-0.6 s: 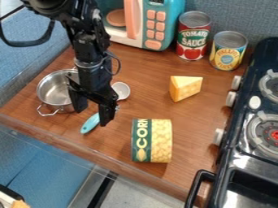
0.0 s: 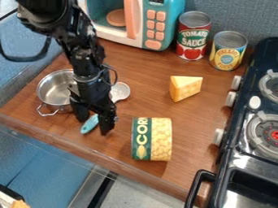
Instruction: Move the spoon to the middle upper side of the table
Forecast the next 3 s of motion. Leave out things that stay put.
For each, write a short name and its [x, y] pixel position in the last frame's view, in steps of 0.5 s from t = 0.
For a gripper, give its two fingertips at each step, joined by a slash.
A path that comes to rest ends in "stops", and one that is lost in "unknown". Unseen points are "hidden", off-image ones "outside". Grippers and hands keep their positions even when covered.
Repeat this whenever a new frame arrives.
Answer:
spoon with blue handle and white bowl: [106, 107] [107, 107] [116, 101] [136, 87] [146, 80] stops
black robot gripper: [83, 121]/[104, 134] [88, 122]/[100, 128] [98, 115]/[108, 121] [119, 100]/[128, 105] [131, 91]/[140, 96] [129, 88]/[143, 93] [122, 83]/[146, 92]

